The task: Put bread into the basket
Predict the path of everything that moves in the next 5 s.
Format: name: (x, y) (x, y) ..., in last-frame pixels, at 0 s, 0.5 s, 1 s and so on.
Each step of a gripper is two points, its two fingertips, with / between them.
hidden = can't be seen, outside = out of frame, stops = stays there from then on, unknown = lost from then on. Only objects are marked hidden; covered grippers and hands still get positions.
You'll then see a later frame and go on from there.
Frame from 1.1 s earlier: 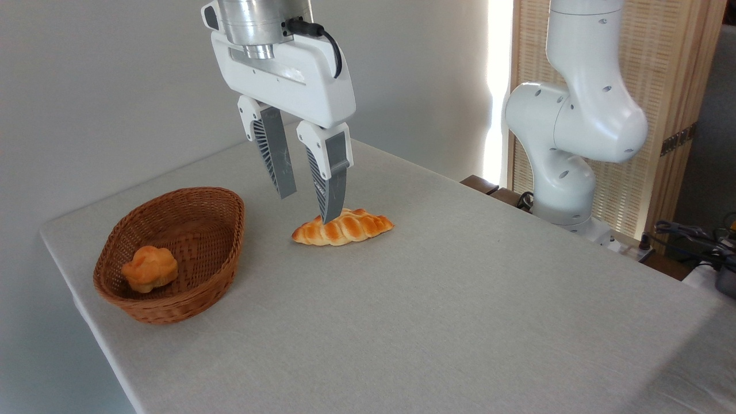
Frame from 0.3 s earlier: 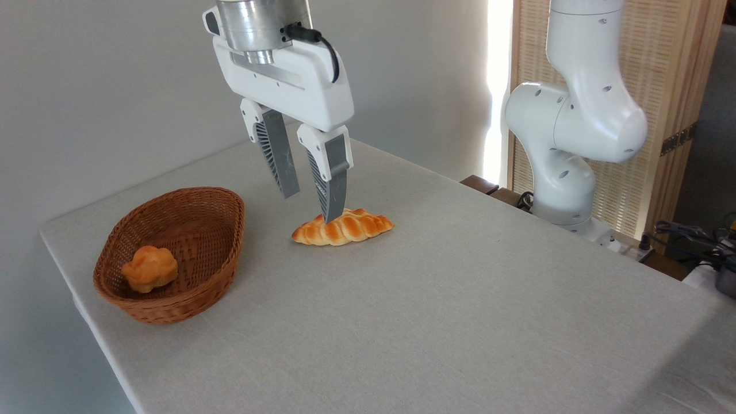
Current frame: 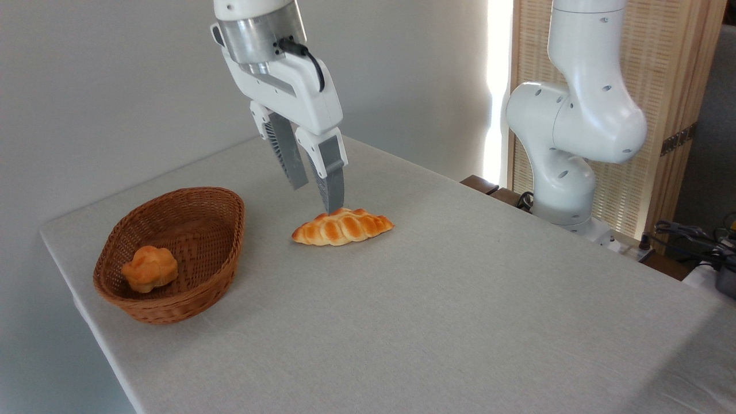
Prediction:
long golden croissant: (342, 228) (342, 228) (342, 227) (342, 224) (342, 223) (331, 212) (312, 193) (285, 180) (221, 187) (185, 200) (189, 222)
white gripper with gray fingers: (335, 210)/(300, 186) (340, 218)/(318, 193) (347, 233)/(336, 207) (353, 239)/(345, 214) (354, 238)/(348, 219) (341, 223)/(337, 210) (321, 203)/(317, 191) (292, 188)/(290, 177) (230, 197)/(231, 186) (195, 204)/(198, 190) (199, 209)/(203, 188)

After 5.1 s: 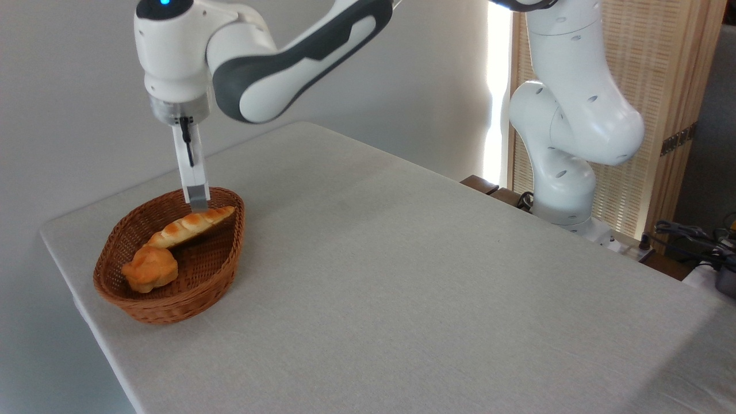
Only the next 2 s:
white gripper with gray fingers: (200, 210)/(204, 187) (258, 198)/(236, 164) (274, 204)/(245, 173) (290, 211)/(255, 182) (306, 217)/(265, 191)

